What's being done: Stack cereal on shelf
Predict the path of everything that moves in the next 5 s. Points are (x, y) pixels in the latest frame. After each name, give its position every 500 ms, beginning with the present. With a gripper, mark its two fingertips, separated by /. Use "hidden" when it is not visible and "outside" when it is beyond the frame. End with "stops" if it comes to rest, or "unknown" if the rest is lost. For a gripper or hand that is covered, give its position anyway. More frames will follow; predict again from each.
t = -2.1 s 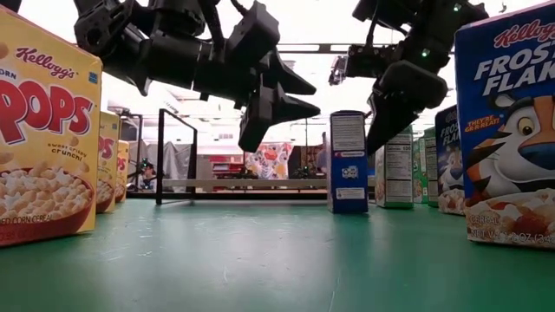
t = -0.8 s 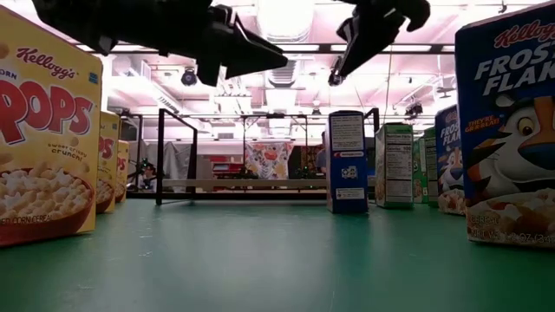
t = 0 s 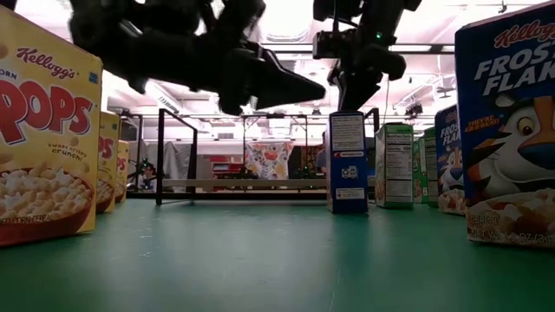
blue Frosted Flakes cereal box: (348, 162) (348, 162) (349, 163) (351, 163) (353, 164) (353, 164) (352, 162) (351, 159) (349, 156) (308, 111) (268, 99)
robot's left gripper: (322, 89)/(323, 91) (332, 102)/(332, 102) (335, 114)/(335, 114) (331, 121)/(331, 121) (322, 117)/(322, 117) (316, 77)/(316, 77) (302, 43)/(302, 43) (300, 36)/(300, 36) outside outside outside
robot's right gripper: (340, 124)/(340, 124) (346, 136)/(346, 136) (346, 136)/(346, 136) (362, 134)/(362, 134) (363, 117)/(363, 117) (355, 92)/(351, 96) (362, 120)/(344, 129) (358, 135)/(347, 140) (343, 128)/(339, 132) (309, 94)/(310, 96) (269, 75)/(272, 77)

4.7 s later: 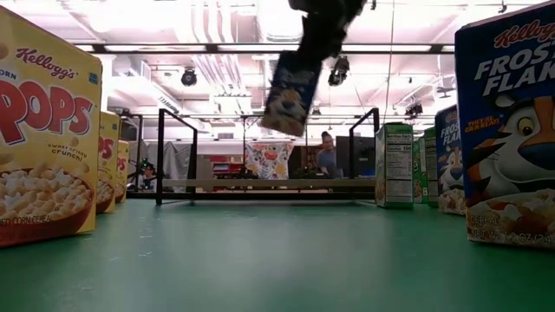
blue Frosted Flakes cereal box: (291, 94) (253, 103) (228, 130) (236, 141) (244, 153) (244, 153) (240, 153) (230, 155) (222, 155) stops
robot's right gripper: (290, 71)/(293, 74) (252, 87)/(255, 87) (232, 115)/(236, 115) (239, 124)/(243, 123) (239, 121)/(244, 120) (269, 101)/(271, 102) (260, 143)/(261, 143) (246, 136)/(246, 136) (240, 134)/(240, 134) (241, 144)/(241, 144) (225, 138)/(225, 138)

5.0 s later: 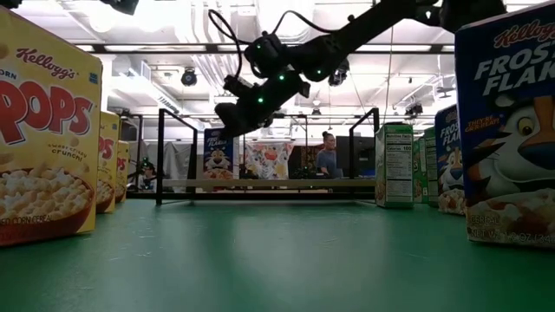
robot's left gripper: outside outside outside outside (192, 21)/(192, 21) (223, 67)/(223, 67) (222, 135)/(222, 135) (223, 145)/(223, 145) stops
robot's right gripper: (225, 138)/(225, 138) (232, 139)/(232, 139) (235, 147)/(235, 147) (231, 135)/(231, 135) (251, 101)/(251, 101) (279, 93)/(279, 93) (300, 77)/(300, 77) stops

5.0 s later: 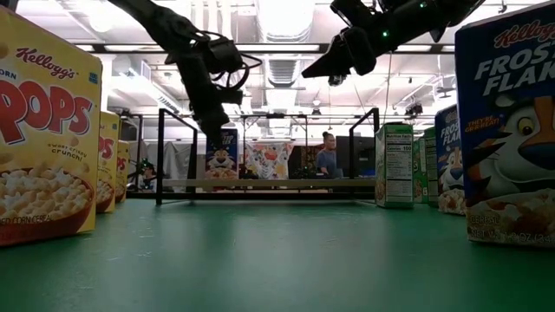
robot's left gripper: (219, 147)/(219, 147) (218, 148)/(218, 148) (217, 148)/(217, 148) (230, 128)/(230, 128) (230, 118)/(230, 118) (230, 140)/(230, 140) (227, 138)/(227, 138) (213, 105)/(213, 105) (165, 69)/(166, 68) (113, 64)/(127, 58) (86, 93)/(106, 90)

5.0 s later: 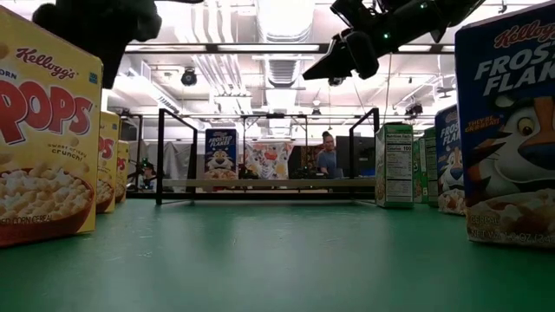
yellow Corn Pops cereal box: (94, 161) (94, 161) (94, 161) (99, 150) (165, 101) (233, 81) (261, 107) (269, 131) (268, 137) (269, 147) (271, 150)
robot's left gripper: (86, 93)/(106, 90) (83, 114)/(105, 109) (83, 124)/(99, 122) (86, 120)/(96, 118) (176, 50)/(179, 39) (241, 55)/(236, 53) (267, 83)/(263, 83) (273, 111)/(270, 111) (271, 117)/(269, 117) (272, 127)/(270, 128) (274, 128)/(272, 129)
robot's right gripper: (303, 77)/(303, 77) (303, 77)/(303, 77) (303, 77)/(303, 77) (303, 77)/(303, 77) (304, 78)/(304, 78) (316, 69)/(316, 69) (320, 72)/(320, 72) stops

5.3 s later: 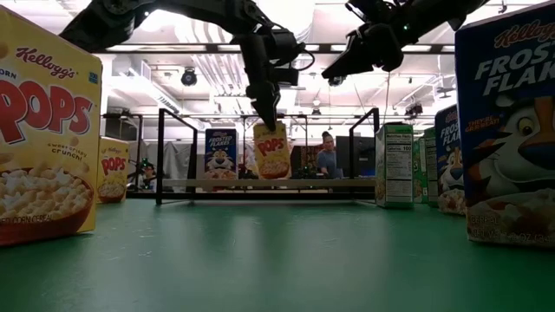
robot's left gripper: (274, 128)/(272, 129) (275, 125)/(273, 126) (285, 109)/(283, 110) (280, 120)/(280, 120) (275, 126)/(275, 126) (276, 124)/(276, 124) (293, 104)/(293, 104) (295, 101)/(295, 101) (278, 106)/(278, 106) (261, 133)/(261, 133) (265, 132)/(265, 132)
robot's right gripper: (322, 76)/(322, 76) (322, 76)/(322, 76) (322, 76)/(322, 76) (323, 76)/(323, 76) (323, 77)/(323, 77) (323, 77)/(323, 77) (324, 78)/(324, 78) (330, 87)/(330, 87) stops

